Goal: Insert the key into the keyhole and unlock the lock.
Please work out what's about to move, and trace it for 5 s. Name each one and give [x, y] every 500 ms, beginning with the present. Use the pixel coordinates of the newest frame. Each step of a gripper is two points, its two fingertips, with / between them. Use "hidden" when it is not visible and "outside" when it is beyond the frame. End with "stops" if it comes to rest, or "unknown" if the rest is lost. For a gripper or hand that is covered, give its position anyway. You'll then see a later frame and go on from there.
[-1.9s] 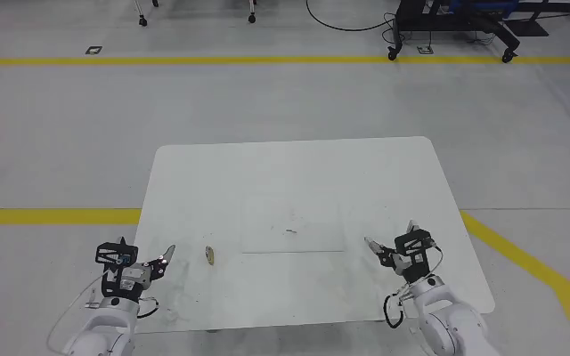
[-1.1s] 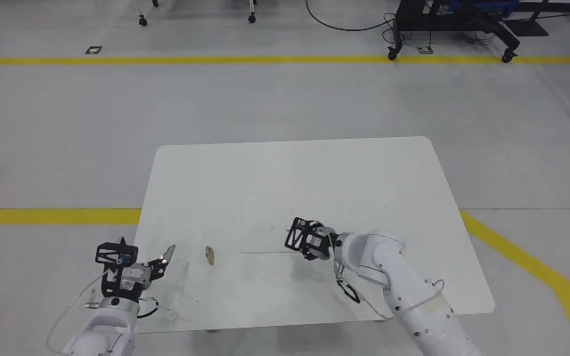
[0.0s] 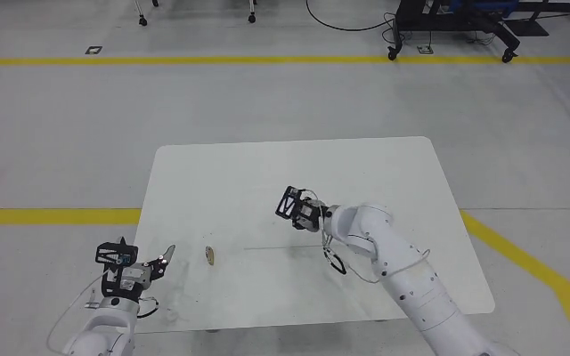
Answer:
small silver key: [296, 221] [299, 212] [301, 214] [291, 222] [280, 231] [276, 235] [272, 238] [273, 243] [276, 249] [278, 244] [281, 236]
robot's left gripper: [119, 240]/[177, 248] [119, 240]/[177, 248] [115, 224]/[174, 230] [242, 223]/[276, 262] [271, 236]/[287, 255] [276, 239]/[287, 251] [275, 242]/[275, 242] [275, 249]/[276, 249] [278, 256]/[278, 256] [278, 258]/[278, 258] [263, 244]/[280, 263]
robot's right gripper: [284, 210]/[284, 209] [303, 205]/[303, 205] [305, 206]/[305, 206] [288, 208]/[288, 208] [281, 224]/[281, 224] [278, 229]/[278, 229] [276, 231]/[276, 230] [281, 241]/[281, 233] [278, 250]/[278, 243] [274, 256]/[274, 256] [275, 257]/[275, 256]

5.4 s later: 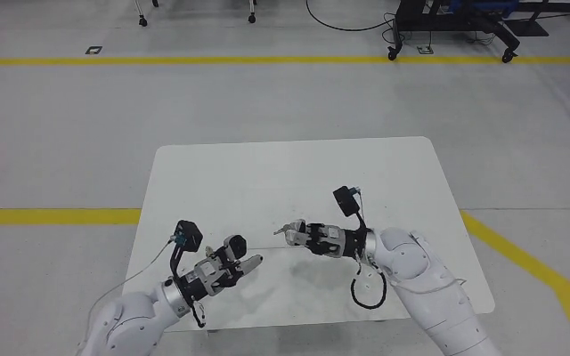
small silver key: [283, 230] [282, 220] [267, 229] [261, 237] [260, 239] [259, 240] [261, 244] [264, 249] [268, 241] [274, 230] [276, 227]
robot's left gripper: [243, 240]/[262, 262] [191, 232]/[207, 247] [230, 250]/[243, 274] [248, 240]/[258, 257] [252, 240]/[256, 247] [255, 242]/[255, 242] [255, 247]/[255, 247] [258, 251]/[258, 251] [248, 237]/[257, 249] [172, 254]/[207, 280] [182, 251]/[218, 262]
robot's right gripper: [285, 235]/[285, 234] [290, 219]/[290, 219] [265, 238]/[265, 238] [264, 241]/[264, 241] [263, 242]/[263, 242] [263, 247]/[263, 246] [270, 255]/[269, 244] [266, 251]/[266, 250] [266, 249]/[266, 248] [278, 232]/[278, 232] [278, 231]/[278, 231]

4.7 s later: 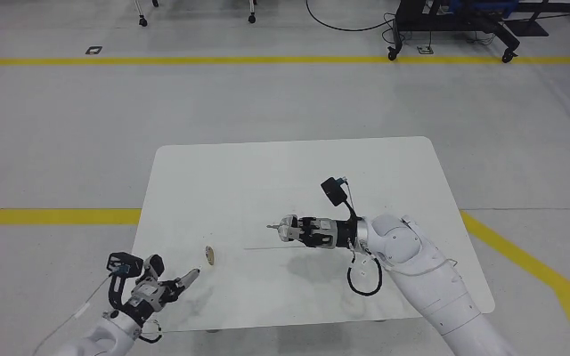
small silver key: [276, 227] [276, 227] [276, 227] [276, 227] [276, 227] [283, 222] [290, 216] [299, 208] [305, 207] [305, 205] [297, 208]
brass padlock: [209, 255] [209, 255] [209, 255] [206, 247] [219, 223] [231, 220] [238, 218] [239, 224] [251, 229] [255, 224] [254, 215]
robot's left gripper: [158, 258]/[200, 273] [191, 243]/[220, 251] [197, 245]/[217, 251] [205, 242]/[206, 243] [216, 218]/[216, 218] [237, 215]/[236, 215] [239, 213]/[238, 213] [238, 227]/[238, 226] [252, 221]/[252, 220] [250, 218]/[249, 217] [252, 195]/[251, 194]
robot's right gripper: [278, 231]/[278, 230] [278, 231]/[278, 231] [278, 231]/[278, 231] [278, 231]/[278, 231] [278, 231]/[278, 231] [280, 228]/[280, 227] [288, 224]/[288, 223] [295, 214]/[296, 213] [302, 213]/[303, 212] [309, 209]/[309, 209] [297, 205]/[297, 205]

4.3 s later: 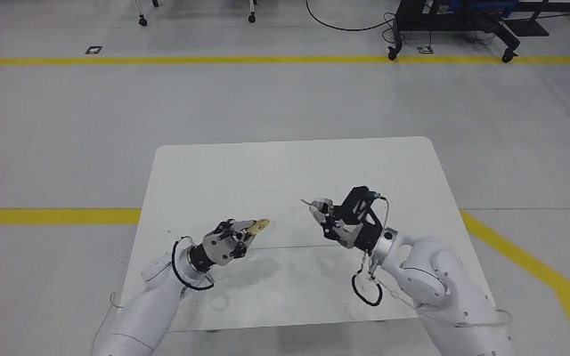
small silver key: [309, 204] [300, 207] [291, 210] [284, 213] [282, 216] [278, 219] [275, 220] [277, 227] [279, 238] [276, 242] [274, 239]
brass padlock: [256, 228] [254, 219] [253, 209] [252, 203] [254, 210] [256, 212] [256, 214] [255, 223] [253, 230] stops
robot's left gripper: [257, 223]/[257, 222] [253, 202]/[252, 201] [247, 193]/[246, 192] [251, 199]/[250, 199] [254, 205]/[254, 205] [255, 207]/[255, 206] [256, 209]/[255, 209] [255, 212]/[254, 212] [249, 226]/[248, 226] [255, 226]/[255, 226] [255, 227]/[254, 227]
robot's right gripper: [307, 209]/[307, 208] [290, 219]/[290, 218] [298, 204]/[298, 204] [286, 215]/[286, 215] [282, 218]/[282, 218] [279, 223]/[279, 223] [277, 222]/[277, 223] [276, 227]/[276, 227] [279, 244]/[279, 245] [276, 246]/[276, 246] [272, 243]/[272, 244]

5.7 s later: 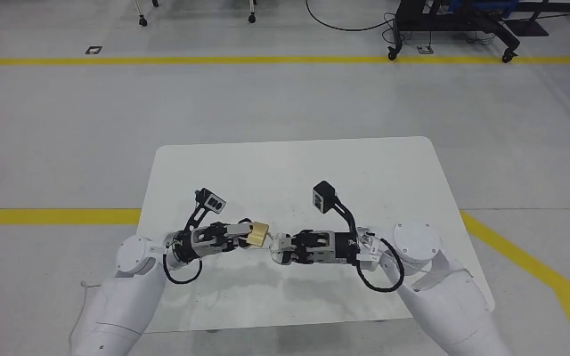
small silver key: [272, 239] [279, 206] [262, 221] [266, 212] [271, 204] [276, 196] [286, 185] [275, 197] [278, 201] [278, 206] [277, 211]
brass padlock: [254, 232] [255, 231] [256, 206] [257, 204] [259, 203] [261, 206] [268, 227] [270, 235] [276, 239] [276, 242] [271, 241]
robot's left gripper: [254, 228]/[253, 228] [254, 227]/[254, 226] [254, 200]/[253, 200] [258, 203]/[258, 202] [255, 204]/[254, 204] [257, 205]/[257, 204] [264, 226]/[264, 226] [267, 235]/[266, 234] [275, 241]/[275, 240] [272, 239]/[272, 238] [272, 231]/[271, 231]
robot's right gripper: [269, 246]/[269, 246] [275, 211]/[275, 212] [258, 227]/[258, 227] [262, 212]/[262, 212] [271, 202]/[271, 202] [277, 194]/[277, 195] [286, 184]/[286, 184] [273, 202]/[273, 202] [278, 205]/[278, 205] [275, 215]/[275, 215] [276, 217]/[275, 218]

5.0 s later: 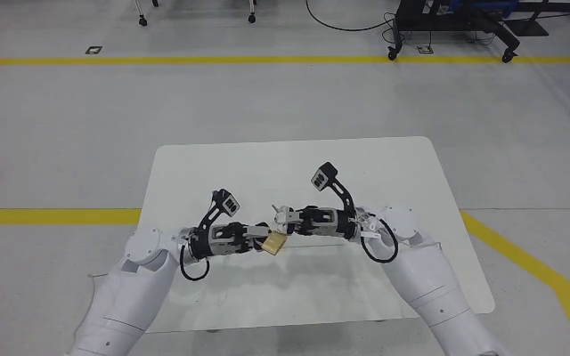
small silver key: [277, 211] [295, 192] [308, 194] [319, 207] [320, 215] [306, 240] [301, 245] [298, 247] [295, 249] [291, 250] [288, 250]
brass padlock: [271, 241] [260, 212] [258, 201] [261, 199] [275, 206] [276, 224] [276, 233] [276, 237] [275, 240] [272, 241] [271, 242]
robot's left gripper: [271, 231]/[271, 230] [258, 203]/[257, 202] [244, 191]/[243, 191] [266, 193]/[265, 193] [277, 201]/[276, 200] [279, 219]/[279, 218] [278, 228]/[278, 227] [279, 230]/[279, 229] [278, 234]/[277, 233] [275, 235]/[275, 234] [273, 235]/[272, 234]
robot's right gripper: [275, 218]/[275, 218] [292, 192]/[292, 193] [302, 194]/[302, 194] [314, 218]/[314, 218] [319, 226]/[319, 226] [304, 251]/[304, 251] [299, 252]/[299, 252] [295, 254]/[295, 255] [292, 256]/[292, 256] [288, 256]/[288, 256] [286, 253]/[286, 253]

